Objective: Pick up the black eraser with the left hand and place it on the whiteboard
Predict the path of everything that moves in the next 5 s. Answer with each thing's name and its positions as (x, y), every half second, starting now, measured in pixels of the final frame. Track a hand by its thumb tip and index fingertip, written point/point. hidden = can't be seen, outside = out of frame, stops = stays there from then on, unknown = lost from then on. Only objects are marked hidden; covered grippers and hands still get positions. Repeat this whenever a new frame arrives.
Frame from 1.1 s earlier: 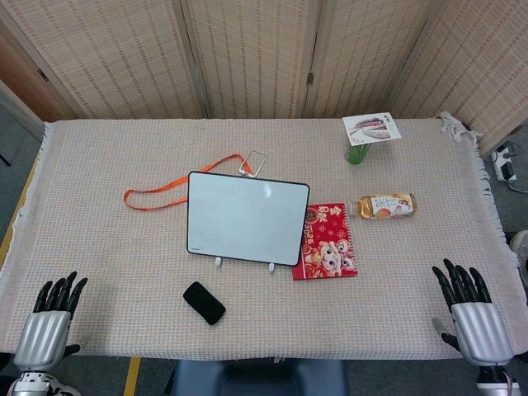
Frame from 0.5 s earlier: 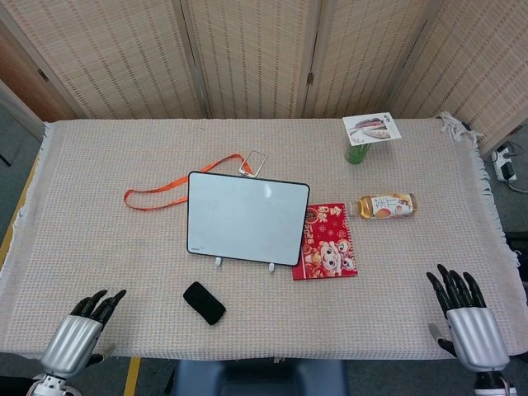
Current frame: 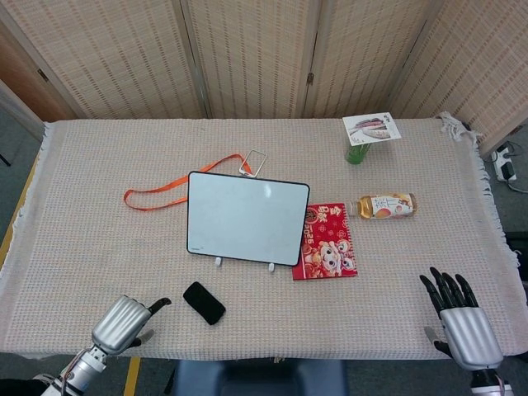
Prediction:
black eraser: (204, 303) (204, 303) (204, 303) (204, 303) (203, 304) (202, 294) (209, 266) (230, 240) (246, 230) (244, 226) (241, 223)
left robot hand: (140, 342)/(171, 302) (167, 332)/(196, 293) (185, 328)/(213, 293) (189, 324)/(216, 291) (191, 317)/(213, 291) (191, 307)/(210, 281) (195, 288)/(212, 254) (219, 266)/(231, 229) (236, 255)/(250, 218) (236, 250)/(248, 211) (233, 247)/(247, 200)

